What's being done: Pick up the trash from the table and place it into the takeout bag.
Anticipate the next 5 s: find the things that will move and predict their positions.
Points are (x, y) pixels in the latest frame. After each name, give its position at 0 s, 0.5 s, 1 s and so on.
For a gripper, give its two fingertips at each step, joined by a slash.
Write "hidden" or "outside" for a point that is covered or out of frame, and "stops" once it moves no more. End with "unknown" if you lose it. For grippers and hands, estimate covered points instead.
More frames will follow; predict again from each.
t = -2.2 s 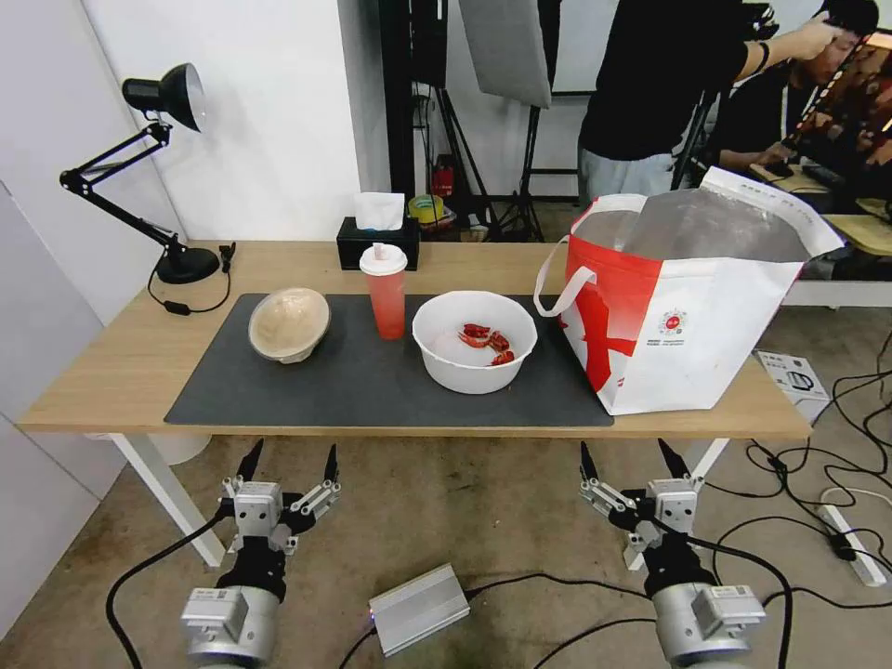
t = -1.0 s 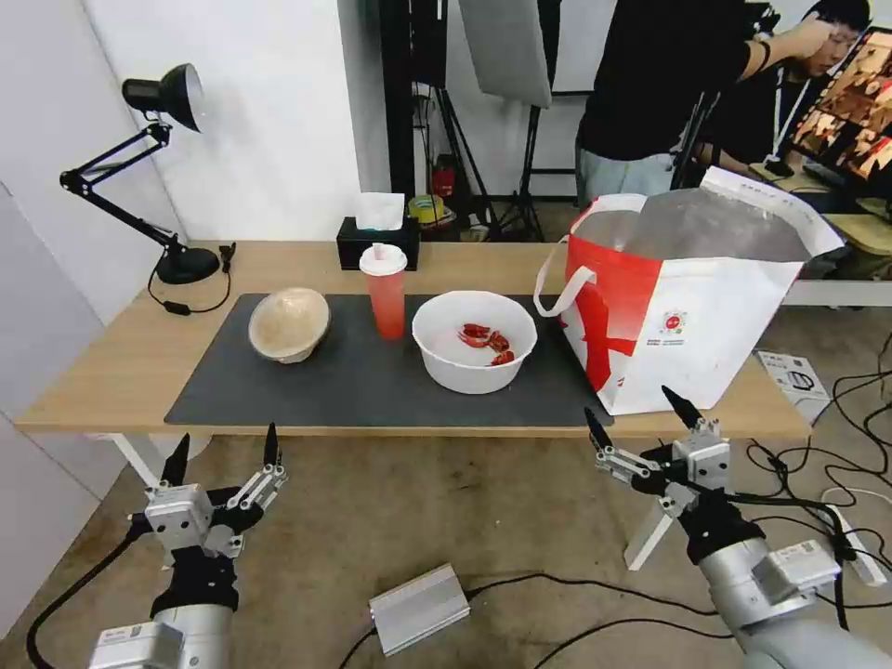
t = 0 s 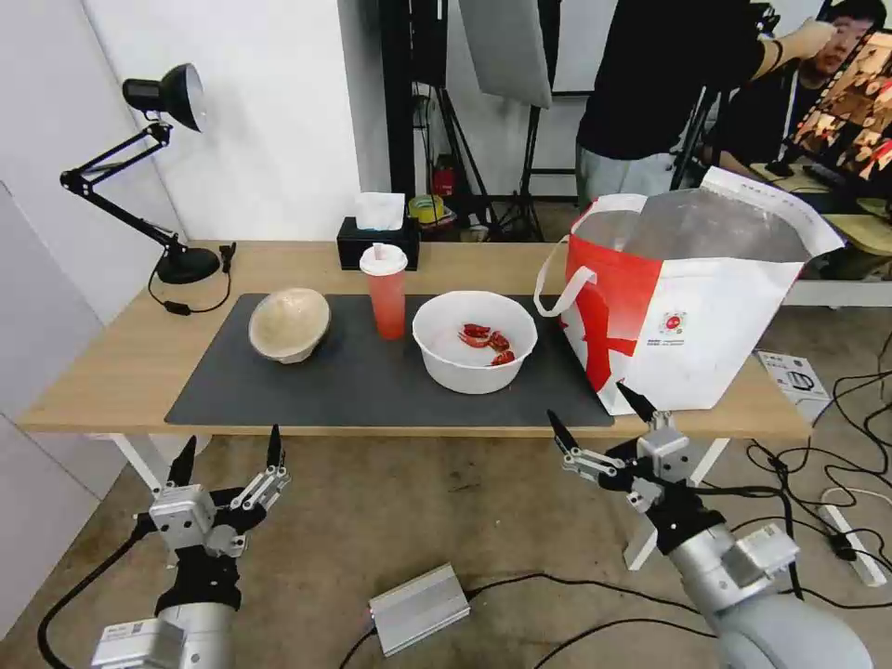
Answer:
robot's right gripper: (616, 381)/(548, 410) (584, 345)/(523, 387) (539, 332)/(488, 381) (520, 331)/(476, 376) (496, 331)/(457, 377) (480, 317)/(446, 364) (469, 323)/(439, 371) (465, 333)/(438, 381) (462, 338)/(436, 387) (458, 344)/(432, 391) (445, 358)/(433, 379)

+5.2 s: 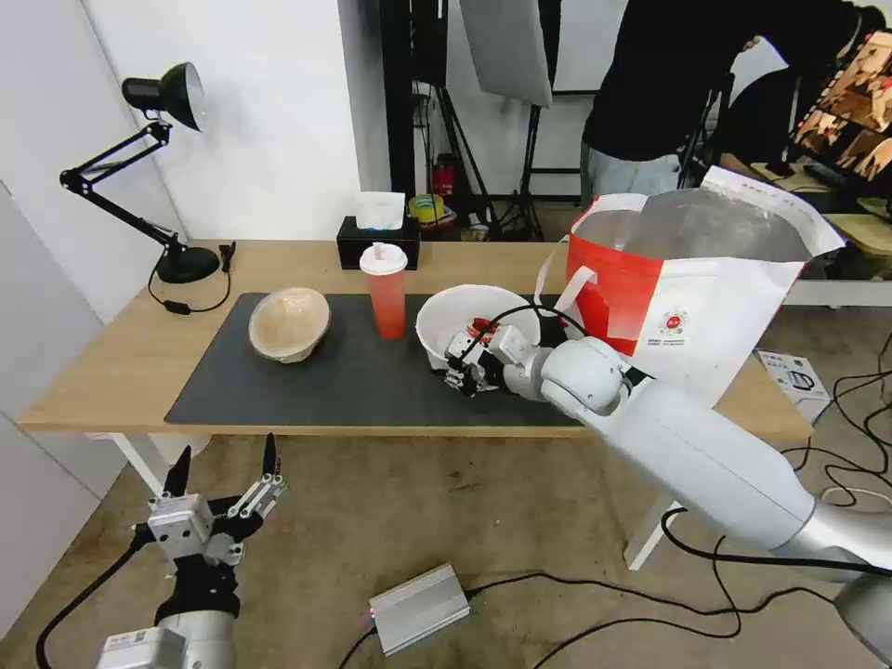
white plastic bowl with crayfish shells: (478, 336) (477, 337) (493, 326) (494, 313) (486, 308) (475, 314) (476, 318) (471, 333) (470, 351) (481, 330) (491, 277)
robot's left gripper: (186, 454)/(272, 438) (188, 453)/(273, 438) (187, 453)/(273, 437) (183, 452)/(270, 436) (179, 451)/(266, 434) (178, 450)/(266, 433) (177, 453)/(264, 435) (176, 452)/(263, 434) (172, 450)/(261, 432) stops
robot's right gripper: (441, 362)/(435, 373) (440, 365)/(440, 365) (451, 347)/(451, 347) (457, 334)/(457, 334) (438, 332)/(438, 332) (427, 337)/(427, 337) (432, 344)/(431, 344) (423, 368)/(423, 368) (423, 399)/(422, 399) (433, 372)/(433, 373) (438, 321)/(438, 322)

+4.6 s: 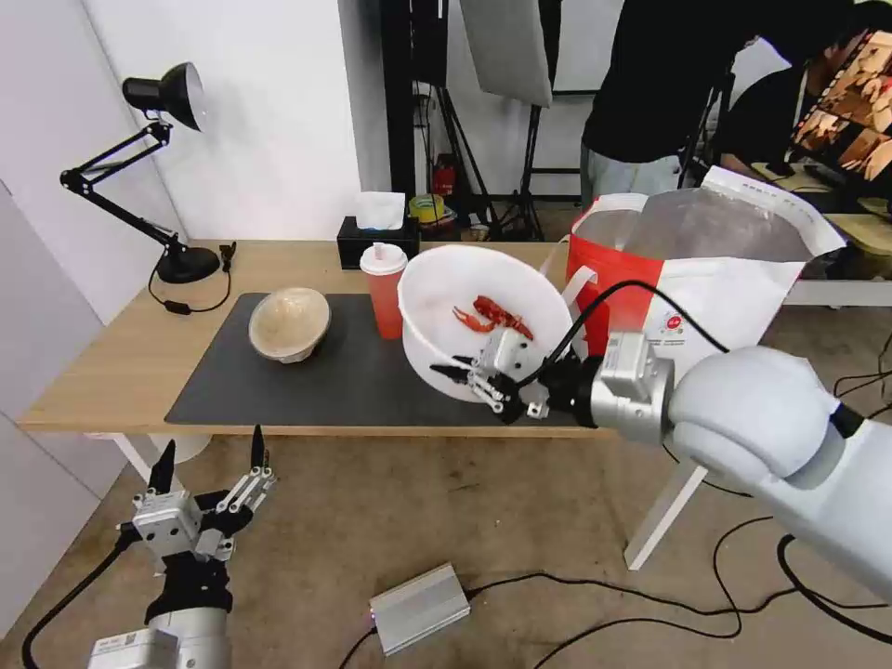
white plastic bowl with crayfish shells: (484, 323) (493, 265) (506, 205) (534, 164) (568, 128) (607, 122) (627, 166) (637, 196) (641, 203) (638, 206) (620, 231)
robot's right gripper: (436, 364)/(436, 364) (440, 302)/(440, 303) (450, 243)/(449, 243) (479, 182)/(479, 182) (509, 143)/(509, 143) (553, 128)/(553, 128) (576, 175)/(576, 175) (587, 211)/(587, 211) (591, 216)/(591, 217) (598, 206)/(587, 214) (617, 191)/(578, 220)

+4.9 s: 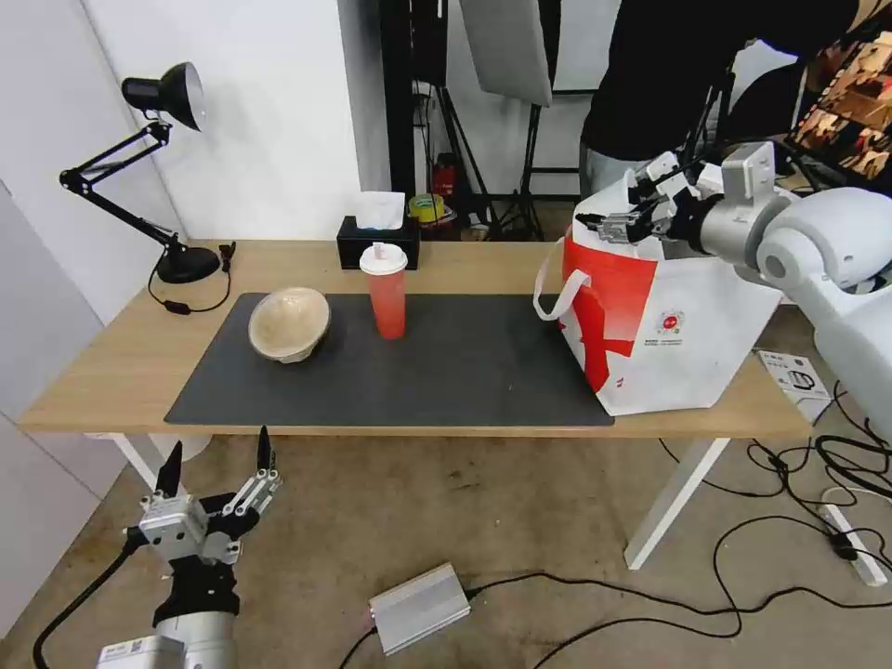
robot's right gripper: (612, 193)/(579, 217) (635, 175)/(583, 214) (665, 168)/(609, 210) (657, 166)/(599, 205) (649, 142)/(572, 166) (661, 197)/(575, 214) (646, 280)/(563, 290) (628, 352)/(547, 362) (606, 406)/(529, 417) (604, 434)/(527, 444) (602, 437)/(526, 446)

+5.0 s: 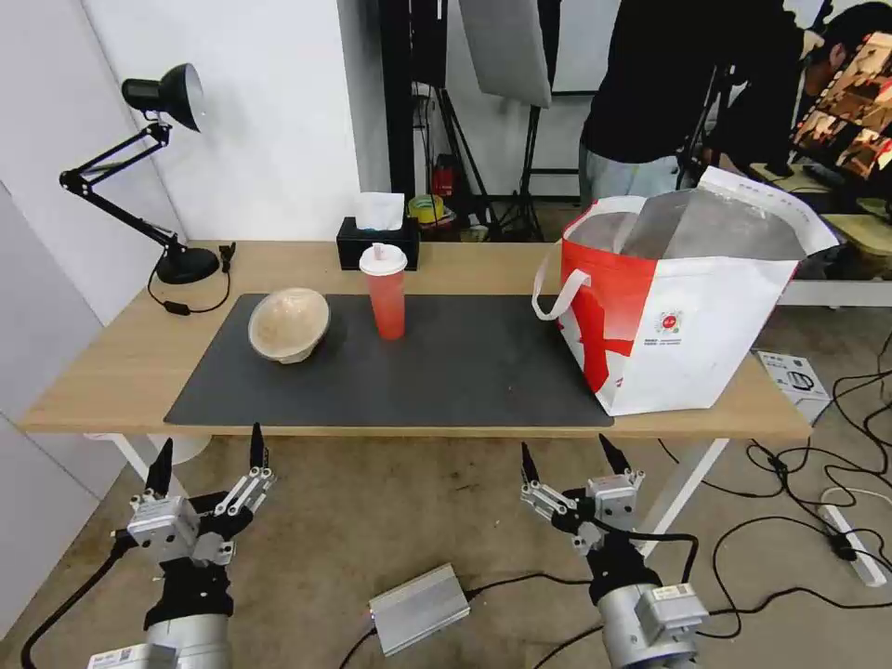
robot's right gripper: (602, 437)/(526, 446) (603, 428)/(527, 437) (543, 385)/(469, 421) (510, 353)/(443, 398) (475, 322)/(412, 361) (440, 294)/(381, 330) (438, 289)/(381, 320) (430, 287)/(375, 312) (433, 283)/(380, 302) (427, 283)/(376, 299) (416, 278)/(366, 293)

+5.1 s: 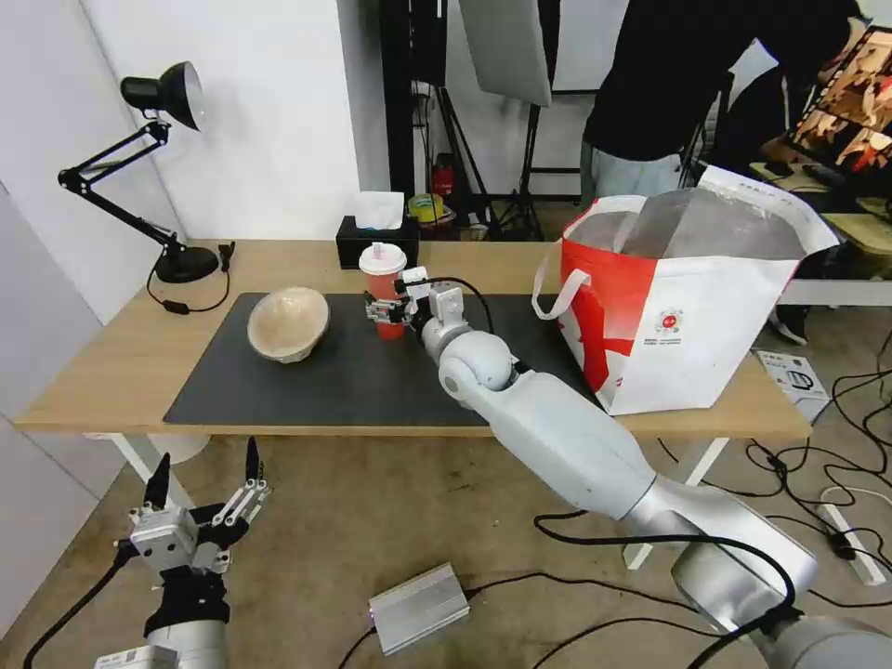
red drink cup with white lid: (386, 290) (386, 290) (386, 290) (386, 290) (386, 290) (386, 291) (393, 287) (416, 271) (447, 252) (479, 232) (508, 204)
robot's left gripper: (165, 461)/(253, 442) (169, 461)/(257, 441) (171, 460)/(258, 441) (171, 461)/(258, 442) (172, 460)/(259, 442) (179, 462)/(264, 443) (185, 464)/(270, 446) (179, 462)/(266, 444) (172, 464)/(261, 446) (165, 463)/(256, 444) (164, 458)/(257, 441)
robot's right gripper: (416, 279)/(366, 293) (410, 283)/(362, 298) (412, 284)/(364, 298) (406, 283)/(359, 296) (406, 282)/(360, 294) (403, 286)/(370, 295) (393, 293)/(384, 296) (411, 279)/(410, 279) (445, 259)/(444, 260) (476, 233)/(475, 233) (497, 211)/(495, 211)

